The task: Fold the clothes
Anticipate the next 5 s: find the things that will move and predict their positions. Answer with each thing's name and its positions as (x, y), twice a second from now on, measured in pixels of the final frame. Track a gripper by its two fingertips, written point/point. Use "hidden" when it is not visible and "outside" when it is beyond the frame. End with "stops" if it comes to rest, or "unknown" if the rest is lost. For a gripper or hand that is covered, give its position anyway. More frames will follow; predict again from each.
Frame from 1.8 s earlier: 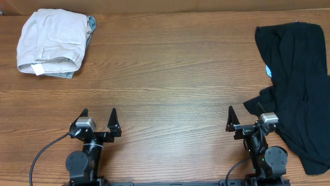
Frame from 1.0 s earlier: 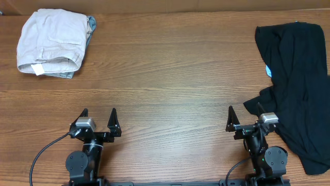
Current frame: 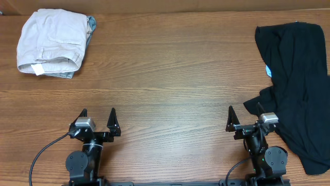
black t-shirt: (297, 93) (297, 93) (297, 93) (297, 93) (297, 93) (297, 93) (297, 93) (297, 93) (296, 92) (273, 96) (219, 110)
robot's left gripper: (87, 110)/(113, 109) (85, 108)/(112, 107) (83, 96)/(111, 96) (88, 76)/(115, 75) (99, 79)/(121, 76) (102, 78)/(123, 75) (102, 77)/(123, 73) (102, 77)/(123, 73) (103, 76)/(122, 73) (104, 72)/(122, 69) (84, 67)/(104, 62)
robot's right gripper: (230, 107)/(257, 104) (233, 105)/(260, 101) (241, 93)/(272, 89) (237, 60)/(268, 58) (248, 53)/(274, 60) (288, 88)/(303, 106) (286, 92)/(298, 105) (286, 98)/(287, 100) (285, 92)/(285, 92) (241, 68)/(241, 68) (154, 92)/(154, 92)

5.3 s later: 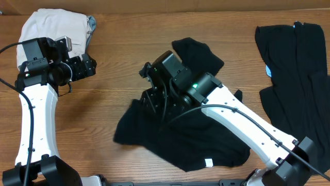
black t-shirt: (187, 118) (188, 119) (190, 119) (191, 120) (191, 120) (191, 120) (191, 120) (191, 120) (186, 115) (170, 108) (163, 103)
robot's left gripper: (74, 69)/(95, 62) (97, 55)/(120, 56) (151, 39)/(174, 50) (182, 46)/(198, 57) (186, 41)/(200, 51) (187, 43)/(200, 53) (190, 47)/(196, 50) (193, 44)/(193, 44) (171, 32)/(172, 32) (116, 9)/(116, 9) (101, 11)/(102, 11)
robot's right gripper: (142, 105)/(147, 103) (204, 59)/(223, 64) (245, 56)/(265, 65) (252, 61)/(273, 71) (253, 60)/(274, 70) (254, 59)/(274, 68) (254, 59)/(275, 68) (254, 58)/(275, 67) (244, 63)/(265, 70) (222, 99)/(242, 105) (222, 111)/(233, 113)

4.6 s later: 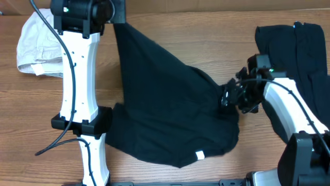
black t-shirt: (167, 106) (162, 102) (172, 89) (184, 82) (192, 79) (192, 79) (192, 79) (192, 79) (192, 79) (192, 79) (196, 78)
robot's left gripper: (111, 10)/(111, 10) (101, 11)/(101, 11) (102, 23)/(102, 23) (113, 42)/(113, 42) (117, 41)/(117, 41) (117, 40)/(117, 40) (118, 39)/(118, 39) (118, 39)/(118, 39) (119, 40)/(119, 40) (121, 40)/(121, 40) (126, 37)/(126, 37)
robot's right gripper: (219, 104)/(239, 109) (225, 111)/(229, 112) (237, 63)/(237, 63) (233, 47)/(254, 53) (203, 90)/(224, 92) (174, 138)/(194, 127) (177, 147)/(193, 134) (182, 139)/(195, 131) (204, 120)/(209, 120) (209, 120)/(214, 121) (233, 97)/(243, 102)

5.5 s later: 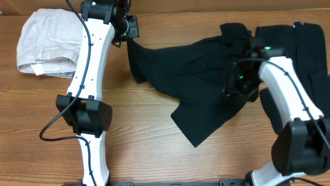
black t-shirt: (202, 77) (202, 77) (202, 77) (201, 77) (195, 61) (180, 72) (179, 117) (182, 139) (173, 100) (170, 86) (171, 89)
robot's left gripper: (130, 35)/(130, 35) (131, 35)/(131, 35) (130, 35)/(131, 35) (129, 38)/(129, 38) (114, 25)/(114, 25) (67, 19)/(67, 19) (13, 87)/(13, 87) (36, 67)/(36, 67) (87, 28)/(87, 28) (102, 22)/(102, 22) (105, 42)/(105, 42)
robot's right gripper: (222, 97)/(238, 101) (193, 140)/(210, 136) (191, 142)/(207, 140) (197, 139)/(198, 139) (228, 85)/(228, 85) (314, 51)/(314, 51) outside outside (277, 41)/(277, 41) (249, 23)/(249, 23) (244, 54)/(244, 54)

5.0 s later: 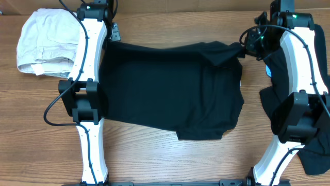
robot's left gripper: (105, 42)/(105, 42) (106, 54)/(106, 54) (108, 66)/(111, 66) (96, 65)/(119, 63) (72, 28)/(105, 22) (69, 60)/(104, 54) (59, 106)/(85, 91) (81, 119)/(92, 109) (84, 114)/(92, 106) (88, 113)/(96, 106) (89, 119)/(99, 111)
robot's right gripper: (244, 54)/(244, 54) (242, 73)/(242, 73) (241, 81)/(241, 81) (237, 80)/(249, 85) (256, 70)/(276, 77) (262, 98)/(284, 104) (243, 105)/(260, 110) (239, 109)/(255, 114) stops

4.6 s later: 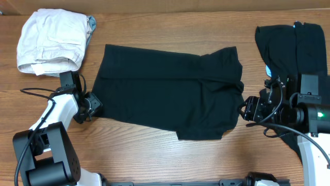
robot's left gripper: (87, 115)/(99, 106) (89, 119)/(98, 112) (92, 113)/(93, 113) stops
robot's right gripper: (238, 110)/(254, 115) (238, 110)/(254, 116) (238, 111)/(254, 116) (232, 120)/(246, 126) (225, 128)/(237, 136) (215, 132)/(228, 138) (211, 137)/(222, 141) (218, 147)/(218, 147) (215, 115)/(218, 116) (208, 102)/(216, 104) (200, 124)/(209, 126)

